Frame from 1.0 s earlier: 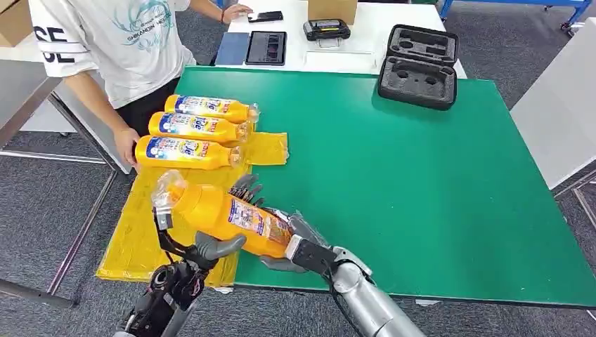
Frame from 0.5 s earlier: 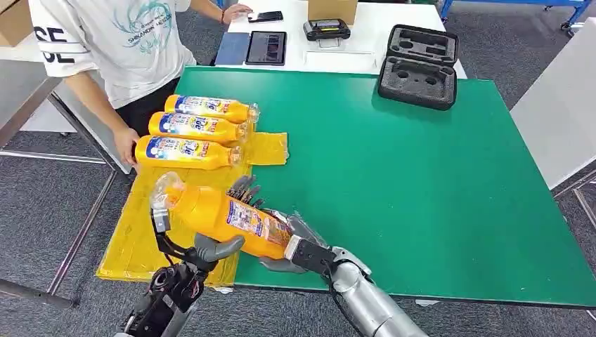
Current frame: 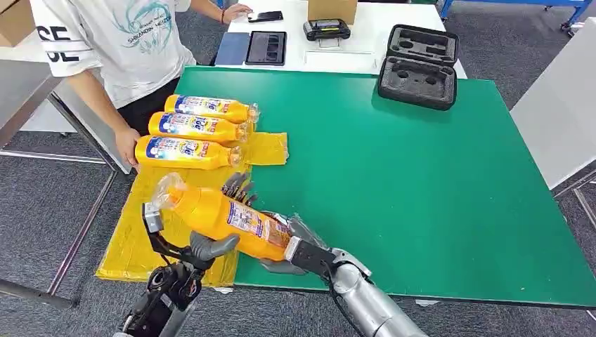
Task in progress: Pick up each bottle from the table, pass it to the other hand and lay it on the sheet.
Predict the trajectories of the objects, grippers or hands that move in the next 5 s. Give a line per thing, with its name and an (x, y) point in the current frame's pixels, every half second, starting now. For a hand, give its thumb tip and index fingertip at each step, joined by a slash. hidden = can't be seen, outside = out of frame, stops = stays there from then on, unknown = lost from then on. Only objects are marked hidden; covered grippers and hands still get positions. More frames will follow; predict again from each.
orange detergent bottle: (229, 219) (230, 222) (225, 216) (219, 211) (214, 206) (174, 193) (134, 181) (122, 191) (117, 207) (183, 188) (184, 191)
left robot hand: (238, 237)/(240, 173) (224, 229)/(224, 167) (221, 223)/(216, 168) (218, 218)/(207, 170) (215, 212)/(198, 171) (174, 206)/(181, 168) (133, 200)/(163, 165) (123, 212)/(158, 178) (121, 228)/(155, 196) (194, 211)/(220, 181) (199, 221)/(222, 185)
right robot hand: (259, 260)/(264, 212) (261, 263)/(263, 216) (266, 259)/(265, 208) (271, 255)/(268, 200) (277, 250)/(271, 192) (318, 235)/(322, 173) (359, 220)/(373, 154) (359, 216)/(384, 148) (350, 216)/(385, 146) (339, 218)/(372, 152) (332, 220)/(362, 155)
human hand on the left: (142, 142)/(140, 169) (142, 142)/(140, 169) (142, 142)/(139, 169) (142, 141)/(139, 168) (143, 140)/(139, 167) (144, 138)/(137, 164) (146, 136)/(135, 161) (147, 136)/(137, 161) (147, 136)/(139, 161) (146, 136)/(138, 163) (148, 126)/(136, 154)
human hand on the right: (237, 17)/(252, 11) (237, 17)/(251, 10) (237, 17)/(251, 9) (238, 17)/(251, 8) (239, 17)/(250, 7) (230, 30)/(242, 24) (221, 43)/(234, 40) stops

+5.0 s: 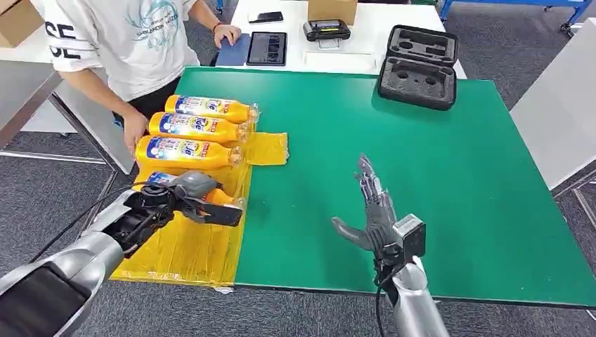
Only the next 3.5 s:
orange detergent bottle: (184, 191) (179, 191) (176, 192) (178, 196) (180, 208) (180, 214) (180, 219) (182, 222)
left robot hand: (199, 221)/(222, 185) (193, 221)/(214, 185) (191, 222)/(210, 184) (199, 224)/(213, 184) (208, 218)/(220, 184) (204, 210)/(218, 184) (202, 202)/(222, 184) (211, 193)/(231, 170)
right robot hand: (332, 220)/(362, 155) (331, 219)/(361, 155) (330, 218)/(360, 155) (330, 217)/(361, 155) (331, 216)/(363, 155) (333, 215)/(365, 155) (336, 215)/(368, 158) (340, 217)/(372, 163)
human hand on the left: (148, 126)/(136, 154) (213, 74)/(213, 95) (251, 44)/(260, 60) (251, 45)/(260, 61) (251, 45)/(259, 61) (250, 46)/(259, 61) (251, 45)/(260, 60) (252, 43)/(264, 57)

